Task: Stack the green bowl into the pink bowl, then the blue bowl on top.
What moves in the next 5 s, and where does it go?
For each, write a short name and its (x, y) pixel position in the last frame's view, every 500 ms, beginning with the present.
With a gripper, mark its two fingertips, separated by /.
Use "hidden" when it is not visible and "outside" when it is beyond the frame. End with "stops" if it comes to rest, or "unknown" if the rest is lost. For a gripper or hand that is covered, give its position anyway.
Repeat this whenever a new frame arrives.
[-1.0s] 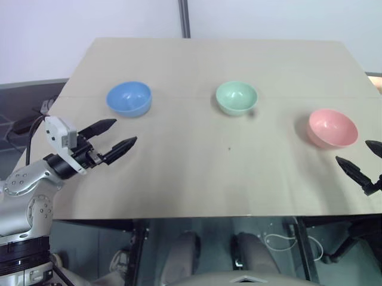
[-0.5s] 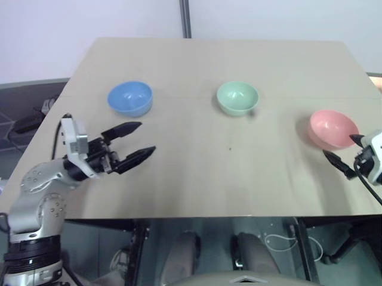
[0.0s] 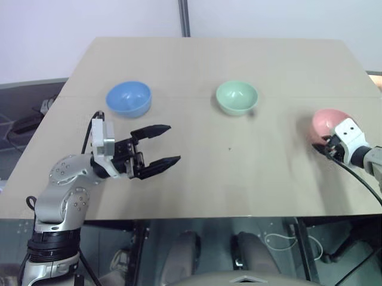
pink bowl: (333, 127) (315, 127) (265, 133) (254, 135) (250, 131) (252, 136) (255, 137) stops
green bowl: (236, 98) (236, 98) (236, 98) (236, 98) (233, 95) (234, 66) (254, 133) (256, 133) (257, 132) (260, 133) (260, 135)
blue bowl: (129, 99) (129, 99) (129, 99) (129, 99) (121, 98) (121, 98) (123, 98) (128, 93) (133, 88) (198, 82) (263, 86)
left gripper: (171, 127)/(181, 157) (171, 130)/(182, 158) (168, 131)/(182, 156) (167, 131)/(182, 153) (163, 138)/(178, 160) (162, 136)/(179, 158) (163, 125)/(181, 144) (151, 112)/(162, 126) (138, 99)/(143, 108) (189, 96)/(193, 105) (254, 108)/(261, 119)
right gripper: (312, 145)/(322, 138) (294, 145)/(306, 136) (248, 160)/(259, 139) (223, 118)/(238, 98) (217, 111)/(224, 101) (214, 88)/(222, 81) (235, 145)/(242, 131) (234, 140)/(246, 122) (234, 134)/(250, 113) (258, 147)/(279, 127) (289, 175)/(314, 157)

